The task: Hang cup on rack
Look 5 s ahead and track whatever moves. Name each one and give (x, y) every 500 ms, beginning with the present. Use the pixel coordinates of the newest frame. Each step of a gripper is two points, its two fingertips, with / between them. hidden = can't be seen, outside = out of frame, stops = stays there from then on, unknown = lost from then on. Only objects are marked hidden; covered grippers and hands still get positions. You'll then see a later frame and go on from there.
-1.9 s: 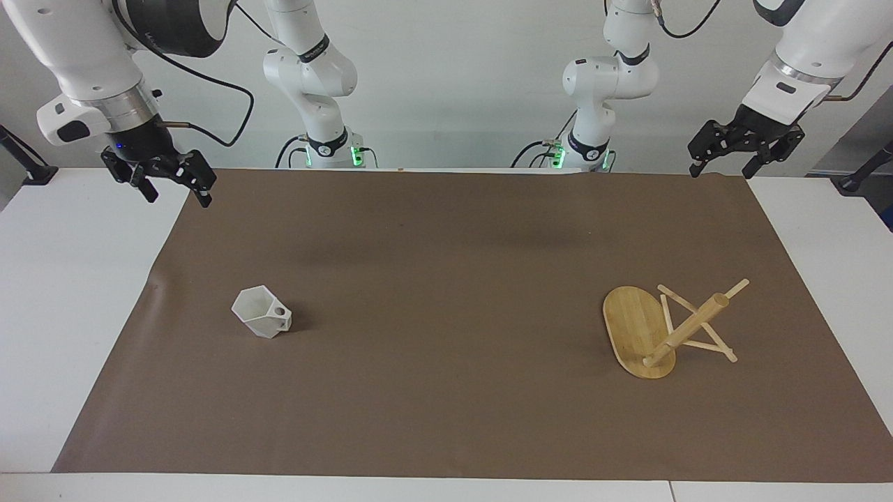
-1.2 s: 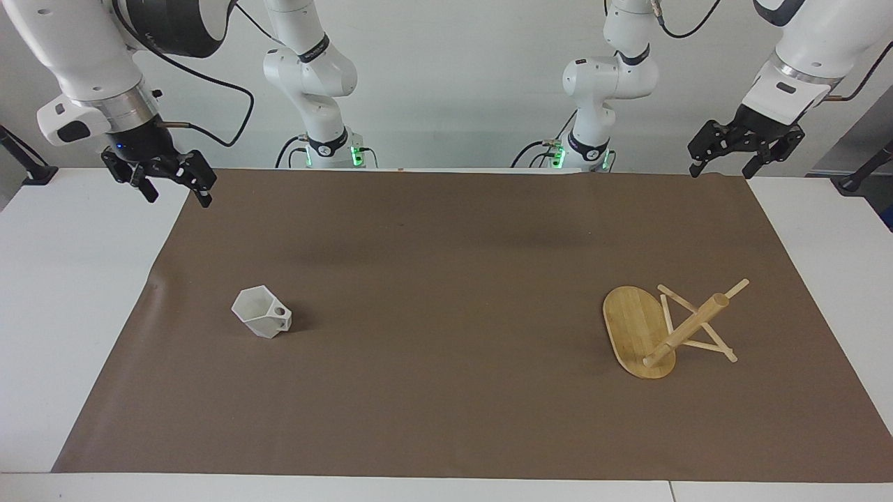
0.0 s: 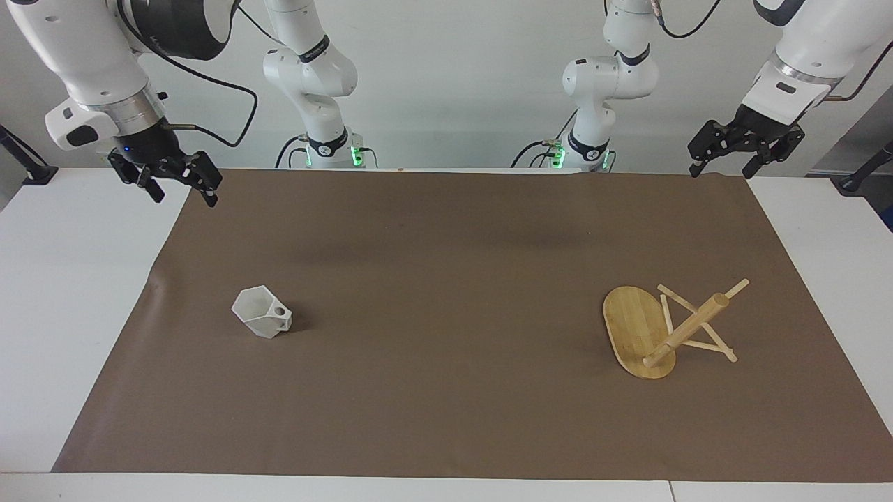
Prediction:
robot's right gripper: (162, 199)/(212, 203) (172, 206)/(221, 209) (196, 264)/(241, 266) (214, 297)/(257, 298) (220, 303)/(263, 299) (218, 305)/(261, 302) (219, 311)/(262, 308) (223, 312)/(263, 310) (237, 315)/(253, 314) (242, 315)/(246, 315) (240, 310)/(244, 310)

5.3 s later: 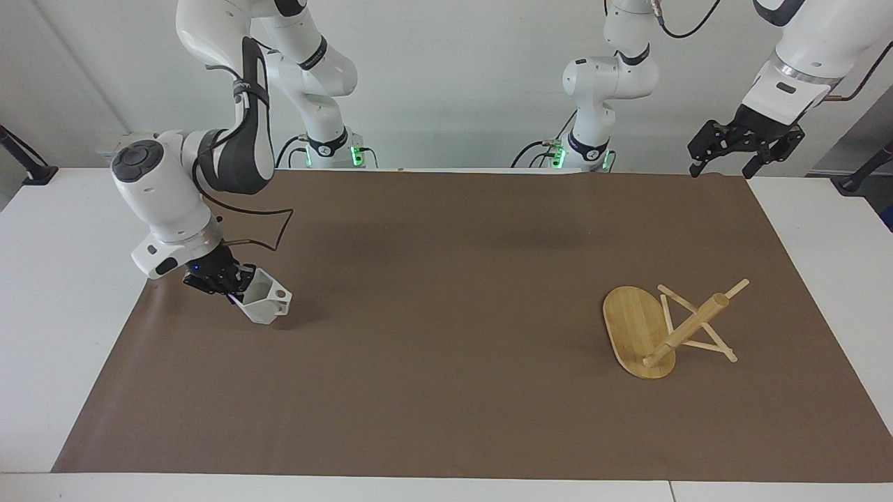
white faceted cup: (260, 296) (308, 282) (402, 245) (479, 190) (504, 176) (512, 190) (525, 198) (538, 201) stops
robot's left gripper: (697, 172)/(747, 172) (697, 172)/(747, 172) (697, 172)/(747, 172) (697, 172)/(747, 172) (679, 178)/(717, 168) (666, 193)/(676, 170) (630, 221)/(620, 184) (612, 224)/(593, 182) (590, 233)/(571, 191) (575, 229)/(558, 188) (570, 229)/(553, 188)
robot's right gripper: (238, 300)/(241, 300) (290, 288)/(293, 288) (378, 260)/(380, 259) (469, 202)/(471, 200) (482, 199)/(484, 196) (490, 212)/(492, 209) (504, 218)/(506, 215) (517, 223)/(519, 220) (523, 221)/(525, 218) stops

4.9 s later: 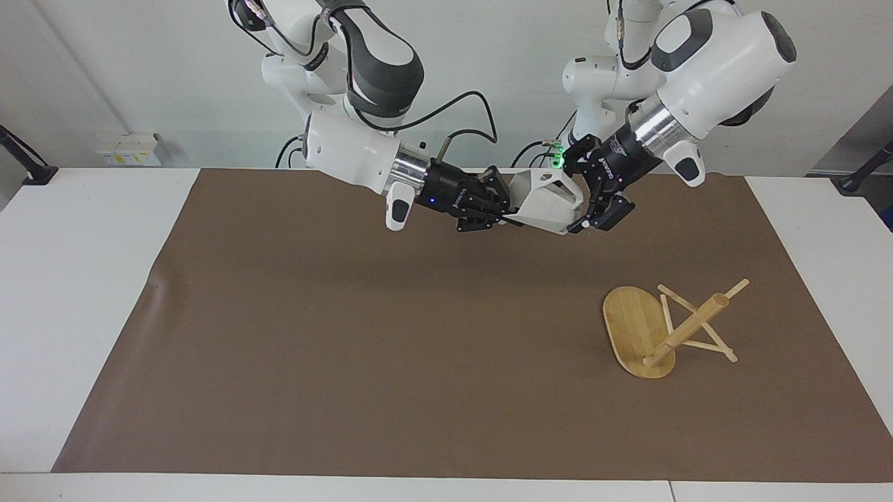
white faceted cup: (544, 201) (544, 201) (544, 199) (543, 199) (544, 205) (559, 227) (571, 242) (586, 263) (610, 294) (629, 299) (638, 300)
robot's left gripper: (572, 229)/(554, 188) (565, 231)/(547, 191) (562, 229)/(548, 197) (562, 228)/(548, 196) (568, 230)/(553, 199) (582, 243)/(561, 214) (605, 259)/(576, 235) (622, 275)/(590, 257) (625, 291)/(593, 275) (642, 295)/(610, 280) (650, 295)/(618, 282)
robot's right gripper: (524, 221)/(526, 218) (523, 222)/(525, 219) (524, 220)/(526, 218) (523, 222)/(526, 218) (506, 234)/(531, 202) (494, 242)/(522, 208) (444, 283)/(478, 255) (331, 321)/(374, 302) (251, 317)/(297, 306) (217, 278)/(267, 274) (179, 236)/(230, 236)

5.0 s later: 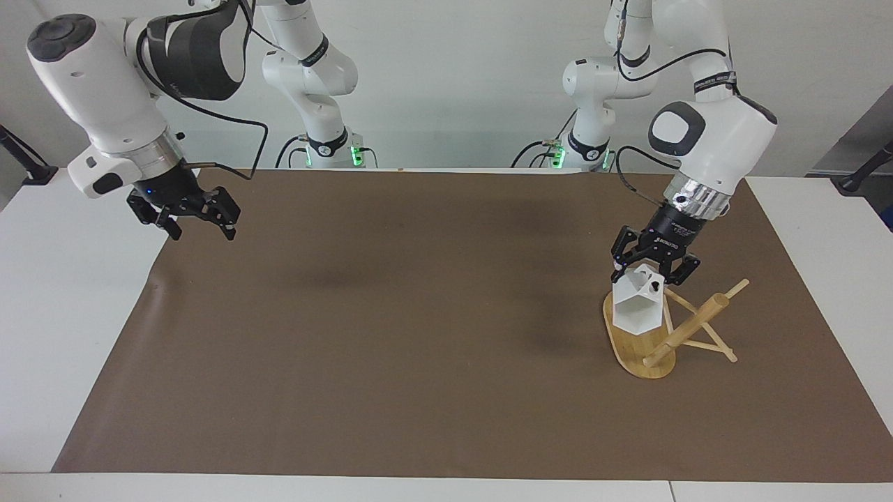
white faceted cup: (638, 300) (644, 305) (664, 312) (667, 315) (666, 319) stops
robot's left gripper: (649, 295)/(617, 282) (655, 301)/(624, 290) (674, 305)/(643, 297) (673, 306)/(643, 298) (675, 306)/(640, 297) (680, 302)/(636, 290) (665, 298)/(622, 274) (646, 271)/(618, 238) (633, 242)/(633, 211) (637, 224)/(668, 210) (670, 204)/(715, 204)
robot's right gripper: (181, 238)/(231, 238) (171, 203)/(222, 204) (173, 198)/(223, 199) (151, 191)/(202, 193) stops

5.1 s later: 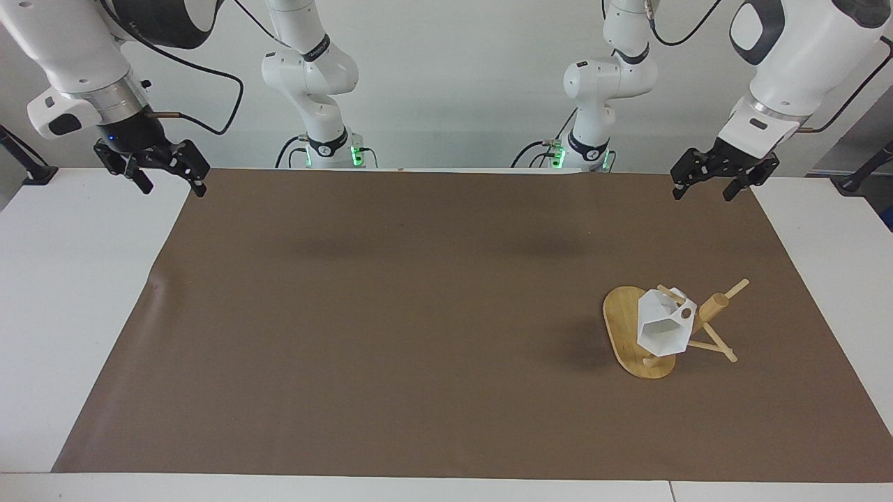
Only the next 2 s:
robot's left gripper: (678, 197)/(725, 197) (688, 185)/(737, 186) (689, 178)/(738, 178) (696, 172)/(745, 173) (694, 172)/(743, 173)

